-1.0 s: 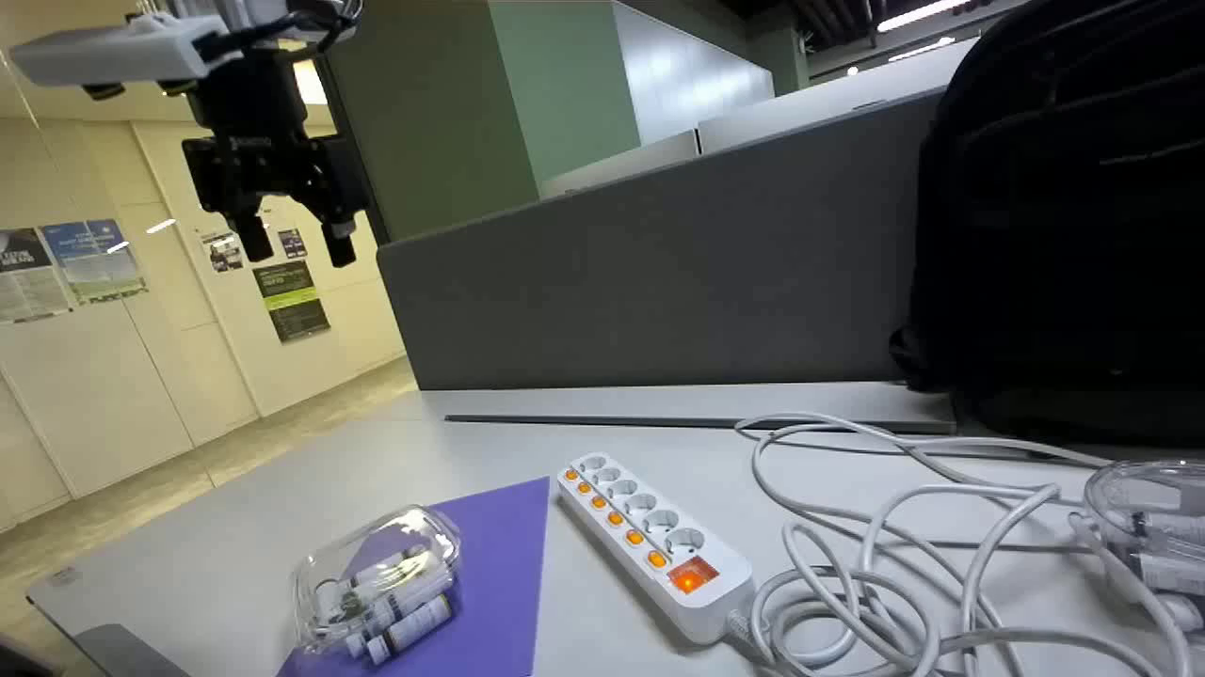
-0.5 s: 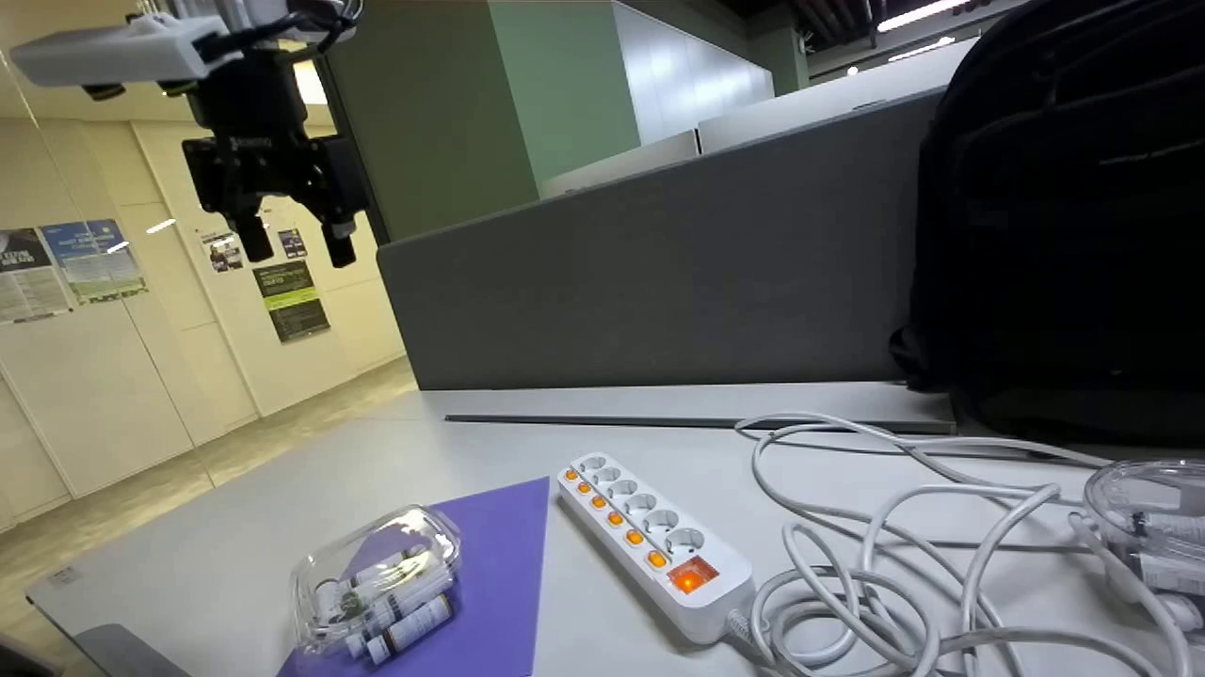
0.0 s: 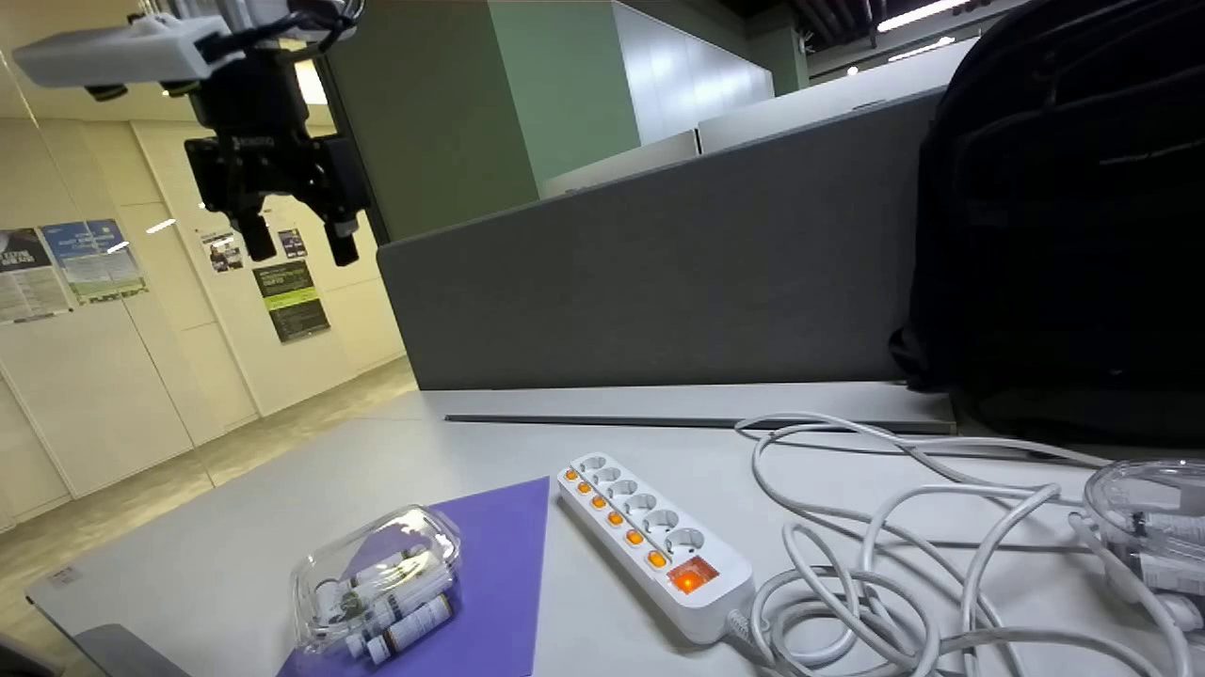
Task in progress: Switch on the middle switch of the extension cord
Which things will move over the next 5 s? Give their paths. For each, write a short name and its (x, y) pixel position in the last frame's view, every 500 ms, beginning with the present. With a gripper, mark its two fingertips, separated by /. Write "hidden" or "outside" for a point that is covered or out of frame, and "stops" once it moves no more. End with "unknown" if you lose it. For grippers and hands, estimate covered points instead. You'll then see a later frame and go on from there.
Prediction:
robot gripper: (264, 256)/(348, 261) (378, 265)/(449, 274) (472, 323)/(516, 329) (544, 377)/(567, 380) (579, 413)/(591, 413) (595, 429)/(603, 429) (619, 450)/(627, 449) (630, 486)/(638, 484) (612, 509)/(619, 507) (595, 510)/(603, 508) (594, 504)/(601, 502)

